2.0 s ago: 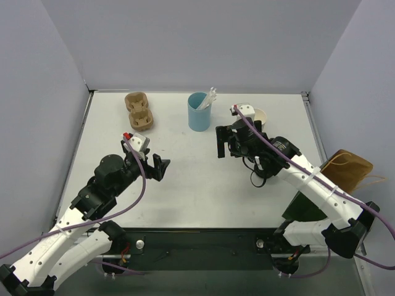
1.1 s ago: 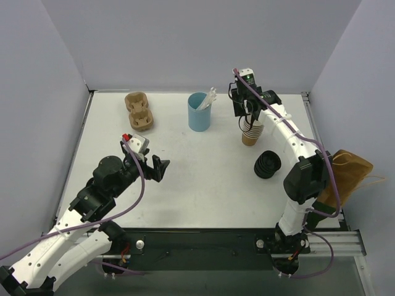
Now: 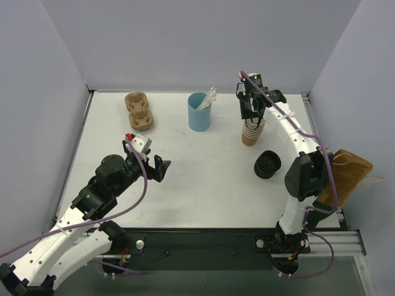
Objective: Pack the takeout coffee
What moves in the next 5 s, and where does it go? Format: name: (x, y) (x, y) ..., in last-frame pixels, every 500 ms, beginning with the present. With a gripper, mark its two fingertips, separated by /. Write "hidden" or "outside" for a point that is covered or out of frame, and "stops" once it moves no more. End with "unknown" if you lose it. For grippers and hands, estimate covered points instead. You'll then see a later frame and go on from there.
brown paper cup: (255, 121) (253, 121) (252, 121) (255, 119) (256, 119) (256, 120) (256, 120) (257, 119) (256, 114) (255, 98) (203, 143)
robot's left gripper: (150, 150)/(170, 161) (150, 150)/(170, 161) (150, 150)/(170, 161) (151, 150)/(171, 161) (151, 151)/(171, 161) (152, 151)/(171, 162) (152, 151)/(171, 162) (152, 151)/(171, 162) (151, 150)/(171, 161) (127, 147)/(151, 151) (88, 154)/(113, 148)
robot's right gripper: (245, 116)/(248, 115) (244, 116)/(247, 116) (242, 117)/(247, 116) (242, 114)/(248, 113) (245, 114)/(249, 114) (245, 116)/(247, 116) (247, 116)/(248, 116) (248, 116)/(249, 116) (249, 111)/(250, 111) (243, 95)/(243, 95) (197, 137)/(198, 137)

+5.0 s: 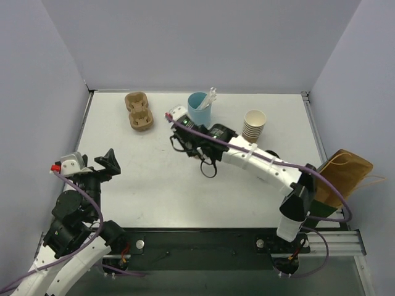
brown paper cup: (198, 147) (186, 176) stops
robot's left gripper: (86, 155)/(112, 149) (89, 156)/(114, 149) (96, 153)/(122, 149) (132, 149)/(155, 155) (137, 150)/(159, 158) stops
robot's right gripper: (190, 145)/(191, 145) (180, 175)/(181, 174) (180, 176)/(185, 172) (245, 145)/(251, 144) (264, 153)/(270, 154) (260, 154)/(267, 155) stops

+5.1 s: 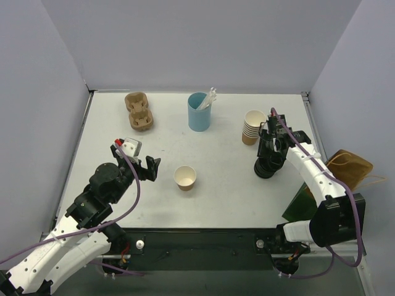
robot's left gripper: (138, 150)/(160, 158) (138, 150)/(160, 158) (138, 150)/(160, 158) (138, 150)/(160, 158) (150, 150)/(170, 159) (206, 147)/(216, 149) (245, 153)/(252, 153) (252, 158)/(258, 157) (256, 160)/(262, 160) stops

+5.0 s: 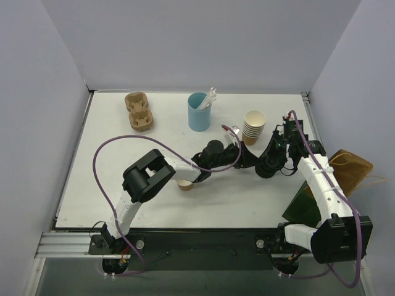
black cup lid: (270, 161) (270, 161) (270, 161) (270, 161) (262, 156) (236, 147) (215, 143) (210, 145) (210, 150) stops
robot's left gripper: (257, 161)/(263, 161) (256, 161)/(262, 161) (256, 160)/(262, 161) (256, 160)/(263, 161) (247, 155)/(254, 156) (198, 136)/(207, 137) (180, 154)/(189, 159) (180, 141)/(188, 151) (194, 137)/(200, 149) (201, 138)/(205, 148) (206, 143)/(206, 145)
robot's right gripper: (264, 155)/(264, 156) (263, 156)/(263, 156) (262, 156)/(263, 156) (263, 156)/(264, 156) (259, 151)/(260, 151) (229, 147)/(230, 147) (216, 137)/(216, 137) (213, 141)/(213, 142) (213, 145)/(213, 145) (212, 147)/(212, 148) (212, 148)/(212, 148)

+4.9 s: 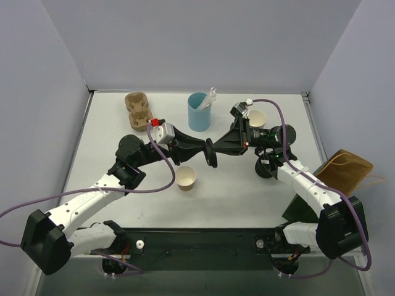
black cup lid: (210, 153) (204, 152) (181, 169) (182, 170) (184, 171) (184, 174) stops
robot's left gripper: (205, 141)/(206, 146) (196, 145)/(196, 145) (171, 168)/(171, 168) (172, 168)/(172, 168) (176, 171)/(176, 171) (175, 172)/(176, 172) (173, 171)/(178, 172) (165, 164)/(176, 164) (170, 170)/(178, 170) (169, 171)/(176, 171) (165, 170)/(173, 170)
robot's right gripper: (212, 148)/(212, 148) (223, 135)/(218, 143) (215, 135)/(223, 138) (220, 159)/(232, 159) (219, 163)/(231, 162) (220, 164)/(232, 163) (220, 165)/(231, 164) (204, 169)/(215, 168) (189, 171)/(200, 171) (188, 172)/(195, 172) (186, 171)/(193, 171)

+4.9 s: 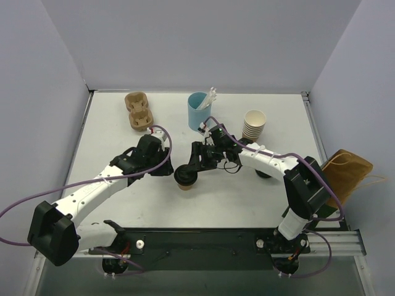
robot's left gripper: (166, 170)/(173, 170) (165, 170)/(173, 170) (165, 170)/(173, 170) (165, 174)/(173, 174) (167, 174)/(173, 173) (168, 175)/(174, 173) (168, 179)/(175, 177) (169, 182)/(176, 180) (162, 177)/(169, 175) (161, 177)/(167, 174) (165, 174)/(171, 172)

